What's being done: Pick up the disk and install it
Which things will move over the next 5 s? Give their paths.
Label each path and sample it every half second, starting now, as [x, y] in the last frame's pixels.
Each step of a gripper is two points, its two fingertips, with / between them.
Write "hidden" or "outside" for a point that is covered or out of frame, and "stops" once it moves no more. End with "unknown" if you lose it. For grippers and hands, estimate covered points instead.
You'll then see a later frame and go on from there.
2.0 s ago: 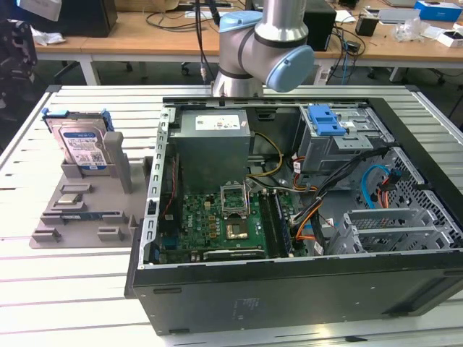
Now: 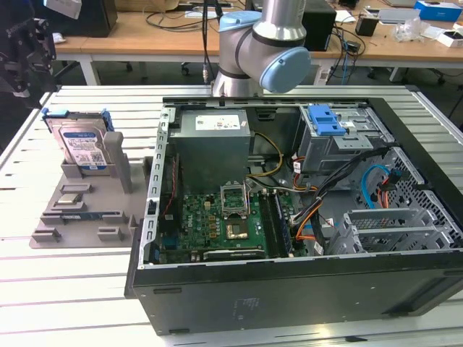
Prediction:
black two-finger gripper: [39, 108]/[54, 91] [41, 111]/[56, 94] [43, 115]/[58, 97] [45, 119]/[60, 101] [49, 122]/[63, 104] [52, 125]/[66, 107] [56, 128]/[69, 111] [60, 131]/[73, 114] [64, 135]/[76, 117] [65, 138]/[77, 120] [66, 139]/[78, 120]

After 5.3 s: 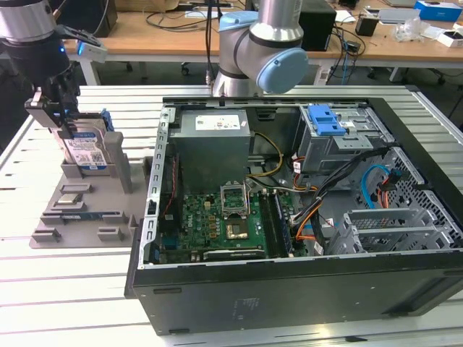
hard disk in blue caddy: [85, 142] [85, 142] [85, 142] [85, 142] [85, 142] [85, 142] [85, 142] [85, 142] [84, 140] [83, 136] [81, 131]
black two-finger gripper: [67, 139]/[79, 121] [67, 140]/[79, 122] [68, 140]/[78, 123] [69, 140]/[77, 126] [70, 140]/[76, 129] [70, 140]/[75, 129] [70, 140]/[75, 129] [70, 140]/[75, 129] [69, 137]/[74, 127] [67, 133]/[73, 123] [65, 127]/[70, 117]

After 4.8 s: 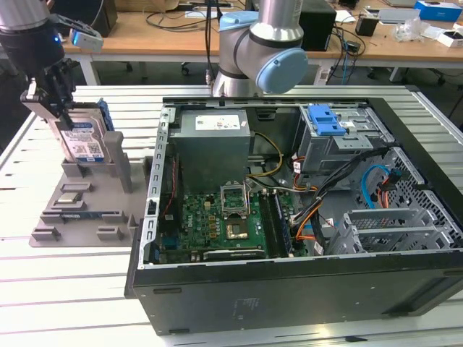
hard disk in blue caddy: [82, 134] [80, 127] [77, 121] [75, 114] [72, 106] [70, 99] [67, 92] [64, 84] [60, 75] [56, 66] [53, 56]
black two-finger gripper: [66, 130]/[72, 120] [63, 123]/[68, 113] [59, 115]/[65, 106] [56, 107]/[62, 98] [52, 99]/[58, 90] [48, 91]/[55, 82] [44, 83]/[51, 74] [40, 74]/[47, 66] [36, 65]/[43, 56] [31, 56]/[38, 47] [26, 45]/[34, 37]

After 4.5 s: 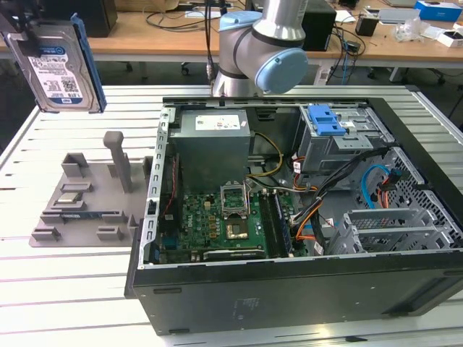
hard disk in blue caddy: [56, 66] [53, 56] [49, 47] [46, 39] [44, 34] [42, 28] [40, 22] [43, 20] [48, 20] [54, 20] [61, 20]
black two-finger gripper: [31, 56]/[38, 47] [26, 45]/[34, 37] [21, 35]/[29, 27] [18, 27]/[26, 20] [15, 20]/[23, 14] [12, 14]/[20, 8] [10, 8]/[18, 2] [13, 5]/[20, 0] [19, 5]/[27, 0] [26, 5]/[33, 0] [34, 5]/[41, 0]

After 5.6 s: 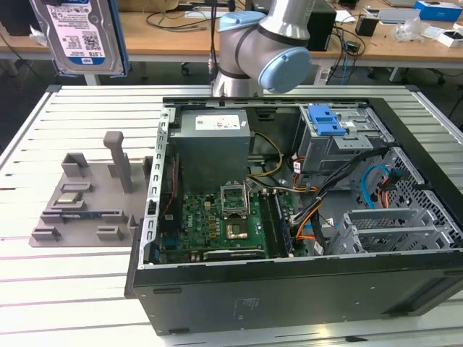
hard disk in blue caddy: [78, 20] [93, 20] [106, 20] [116, 20] [125, 20] [133, 20] [141, 20] [149, 20] [156, 20] [168, 20] [179, 20]
black two-finger gripper: [52, 5]/[58, 0] [69, 6]/[75, 0] [84, 6]/[89, 0] [95, 6]/[100, 0] [106, 6]/[110, 0] [115, 6]/[119, 0] [123, 6]/[127, 0] [131, 6]/[134, 0] [139, 6]/[142, 0] [151, 6]/[153, 0] [163, 7]/[165, 0]

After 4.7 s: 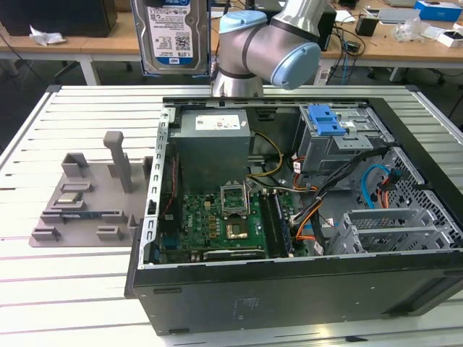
hard disk in blue caddy: [172, 20] [184, 20] [199, 20] [218, 20] [221, 22] [223, 25] [226, 28] [228, 30] [229, 35] [230, 40] [231, 44]
black two-finger gripper: [156, 6]/[158, 0] [168, 7]/[170, 0] [185, 7]/[186, 0] [205, 8]/[206, 1] [207, 11]/[208, 3] [209, 13]/[210, 5] [211, 16]/[212, 8] [213, 19]/[213, 10] [213, 24]/[214, 15] [214, 28]/[214, 19] [214, 32]/[215, 22]

